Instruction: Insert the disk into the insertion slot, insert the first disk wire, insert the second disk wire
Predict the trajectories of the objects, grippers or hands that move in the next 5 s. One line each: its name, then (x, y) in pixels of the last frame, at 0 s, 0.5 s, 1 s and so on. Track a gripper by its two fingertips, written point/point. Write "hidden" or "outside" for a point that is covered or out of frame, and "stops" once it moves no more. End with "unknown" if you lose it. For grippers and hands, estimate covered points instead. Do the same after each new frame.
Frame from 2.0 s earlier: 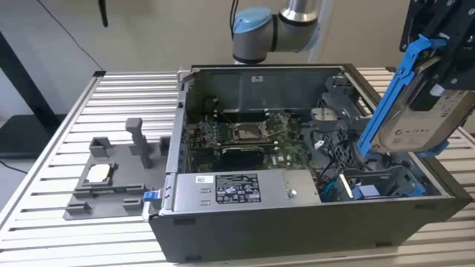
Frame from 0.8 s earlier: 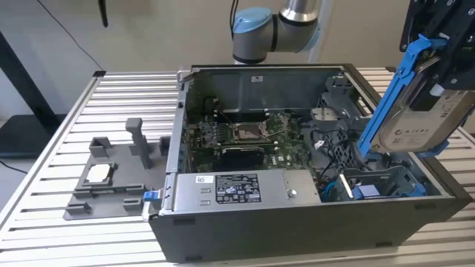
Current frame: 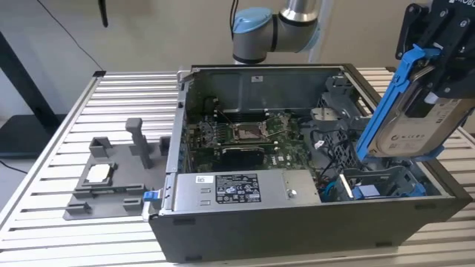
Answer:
hard disk in blue caddy: (424, 109) (420, 114) (416, 120) (412, 124) (409, 128) (406, 132) (404, 135) (401, 139) (399, 142) (397, 145) (395, 148)
gripper: (401, 103)/(412, 115) (397, 109)/(408, 120) (395, 113)/(405, 125) (393, 118)/(403, 130) (392, 122)/(401, 133) (389, 125)/(399, 137) (387, 128)/(396, 140) (384, 132)/(393, 144) (383, 134)/(392, 146) (381, 137)/(389, 149) (380, 140)/(388, 152)

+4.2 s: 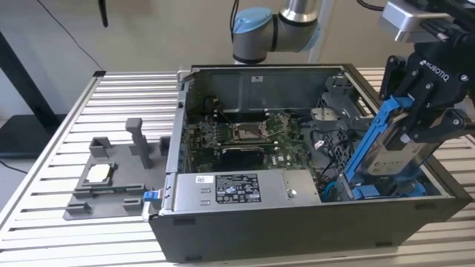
hard disk in blue caddy: (399, 143) (396, 146) (394, 149) (392, 152) (390, 157) (387, 161) (386, 163) (383, 168) (371, 188) (366, 197) (366, 199)
gripper: (382, 135)/(391, 147) (381, 138)/(389, 150) (379, 142)/(387, 154) (376, 146)/(384, 158) (374, 150)/(381, 162) (371, 154)/(378, 166) (369, 157)/(376, 169) (369, 158)/(376, 170) (368, 157)/(376, 170) (367, 154)/(378, 173) (369, 150)/(381, 169)

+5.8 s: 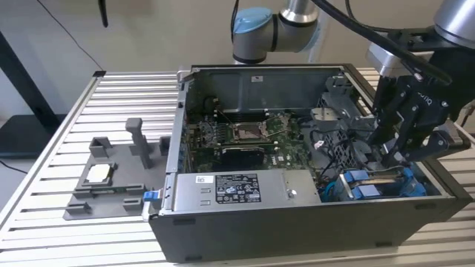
gripper: (375, 143)/(387, 162) (379, 138)/(391, 158) (381, 135)/(393, 154) (383, 134)/(395, 154) (382, 131)/(395, 150) (380, 130)/(392, 148) (383, 128)/(396, 146) (379, 126)/(392, 143) (378, 126)/(392, 143) (379, 126)/(392, 142) (384, 132)/(390, 139)

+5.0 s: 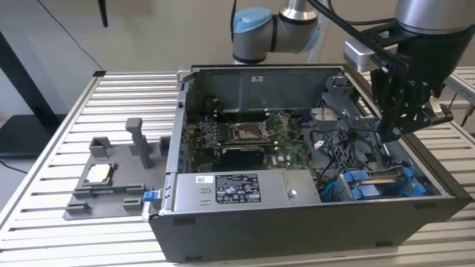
gripper: (384, 132)/(390, 139) (384, 133)/(389, 139) (385, 134)/(389, 138) (384, 135)/(388, 139) (384, 137)/(388, 141) (384, 139)/(387, 144) (383, 142)/(387, 146) (387, 145)/(391, 149) (388, 147)/(392, 151) (387, 149)/(390, 153) (386, 152)/(389, 156)

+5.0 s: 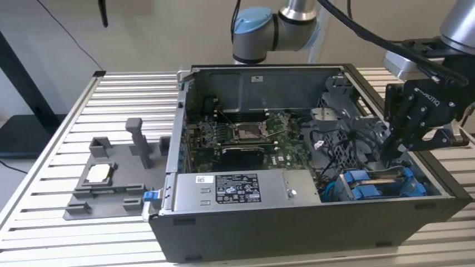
gripper: (386, 152)/(389, 156) (385, 154)/(388, 158) (386, 156)/(390, 160) (389, 158)/(392, 163) (391, 161)/(394, 166) (391, 163)/(394, 167) stops

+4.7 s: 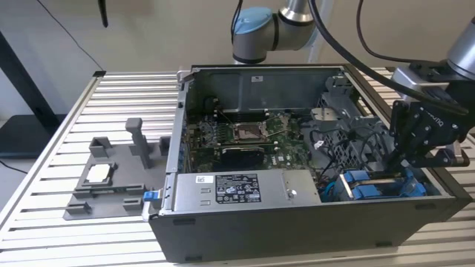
gripper: (390, 165)/(393, 170) (390, 165)/(393, 170) (389, 166)/(392, 171) (389, 168)/(392, 173) (389, 168)/(392, 173) (388, 166)/(393, 174) (394, 158)/(399, 166) (399, 150)/(406, 159) (404, 145)/(410, 153) (407, 140)/(414, 149) (407, 139)/(414, 147)

